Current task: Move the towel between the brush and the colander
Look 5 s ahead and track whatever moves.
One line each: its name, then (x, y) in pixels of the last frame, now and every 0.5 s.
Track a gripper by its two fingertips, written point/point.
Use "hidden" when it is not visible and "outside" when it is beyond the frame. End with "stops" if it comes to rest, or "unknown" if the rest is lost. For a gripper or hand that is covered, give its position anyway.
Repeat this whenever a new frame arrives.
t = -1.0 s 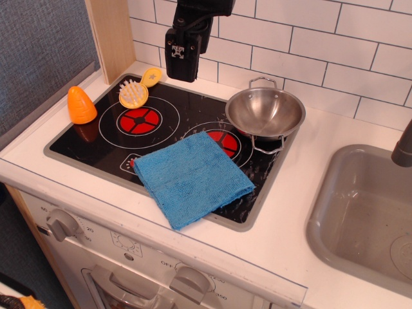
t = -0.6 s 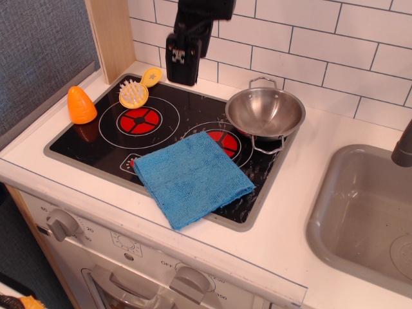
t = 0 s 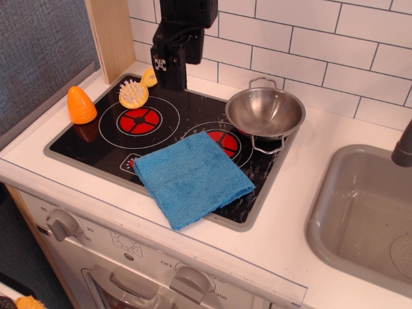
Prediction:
blue towel: (192, 178) (192, 178) (192, 178) (192, 178) (192, 178) (190, 173) (187, 165) (189, 142) (195, 116) (195, 109) (195, 103)
black robot gripper: (171, 89)/(176, 86) (174, 95)/(179, 91) (169, 88)/(174, 85) (154, 146)/(159, 142) (156, 198)/(162, 193) (160, 191)/(164, 186) (160, 174)/(164, 170) (164, 152)/(168, 148) (176, 124)/(180, 120) (178, 117)/(182, 113) (180, 109)/(184, 106)

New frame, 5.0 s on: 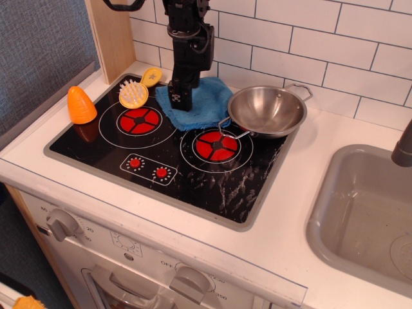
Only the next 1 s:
black robot gripper: (180, 109)/(184, 106) (163, 71)/(166, 68) (148, 51)/(152, 48)

